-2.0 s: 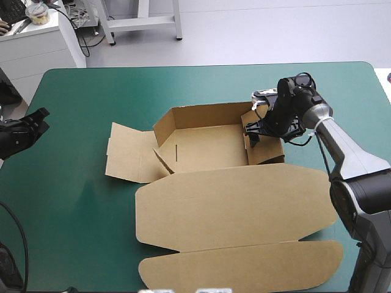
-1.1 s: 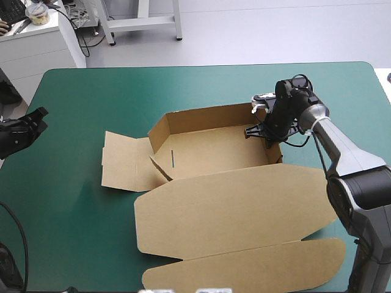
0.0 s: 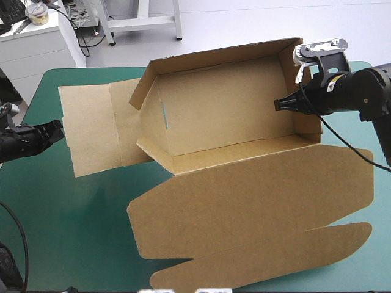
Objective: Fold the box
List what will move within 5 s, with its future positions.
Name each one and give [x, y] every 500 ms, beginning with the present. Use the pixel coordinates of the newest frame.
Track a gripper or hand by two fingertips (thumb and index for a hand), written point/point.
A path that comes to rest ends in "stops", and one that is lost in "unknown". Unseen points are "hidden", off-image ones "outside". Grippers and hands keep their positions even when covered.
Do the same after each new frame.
brown cardboard box: [228, 164] [228, 164] [212, 169] [215, 170] [239, 170] [238, 167] [239, 167] [235, 172] [225, 171] [211, 170] [205, 168]
left gripper: [60, 121]/[62, 126] [62, 123]/[64, 128] [87, 127]/[87, 132] [124, 123]/[125, 127] [152, 118]/[152, 123] [153, 111]/[153, 116] [164, 113]/[164, 119] [168, 122]/[169, 128] [158, 128]/[159, 134] [157, 123]/[158, 129] [155, 116]/[156, 122]
right gripper: [293, 100]/[300, 99] [293, 100]/[300, 99] [277, 104]/[284, 103] [273, 104]/[279, 103] [280, 101]/[287, 100] [281, 101]/[288, 100] [282, 101]/[289, 100] [278, 107]/[284, 106] [268, 110]/[275, 109] [258, 113]/[264, 111] [253, 111]/[260, 110]

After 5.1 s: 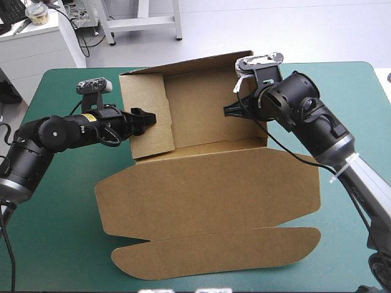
brown cardboard box: [205, 167] [206, 165] [213, 174] [214, 191] [213, 196] [213, 194] stops
left gripper: [155, 115]/[155, 121] [147, 114]/[144, 117] [152, 120]/[146, 121] [161, 133]/[155, 133] [163, 137]/[157, 137] [164, 128]/[141, 124] [157, 105]/[132, 102] [132, 121]/[110, 118] [99, 167]/[84, 163] [91, 207]/[87, 204] [93, 213]/[89, 211]
right gripper: [252, 111]/[259, 110] [255, 111]/[261, 110] [261, 117]/[267, 117] [258, 132]/[265, 132] [256, 138]/[262, 137] [247, 127]/[274, 125] [249, 114]/[280, 111] [252, 120]/[282, 118] [248, 128]/[279, 125] [243, 136]/[274, 134] [242, 140]/[268, 137]
human hand: outside outside outside [2, 19]/[6, 23] [6, 21]/[10, 26] [2, 21]/[6, 24] [2, 22]/[6, 26] [5, 22]/[8, 27] [7, 21]/[11, 26] [13, 19]/[18, 23] [19, 18]/[24, 22]

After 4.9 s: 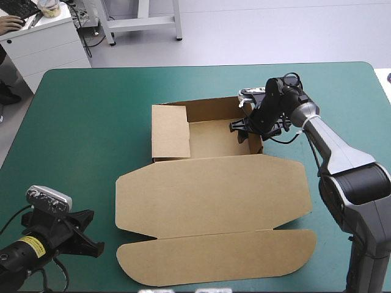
brown cardboard box: [213, 193] [221, 183] [272, 157] [324, 151] [349, 160] [351, 162] stops
left gripper: [93, 214]/[89, 211] [93, 212]/[89, 210] [93, 211]/[88, 209] [92, 210]/[87, 208] [91, 209]/[86, 207] [90, 209]/[86, 207] [90, 209]/[86, 207] [88, 206]/[82, 204] [84, 208]/[78, 205] [82, 219]/[76, 216] [81, 225]/[75, 222]
right gripper: [241, 142]/[269, 139] [253, 128]/[265, 126] [316, 104]/[322, 104] [371, 108]/[375, 109] outside outside [366, 117]/[379, 120] [340, 159]/[357, 157] [343, 189]/[348, 187] [342, 210]/[348, 208] [342, 221]/[348, 219]

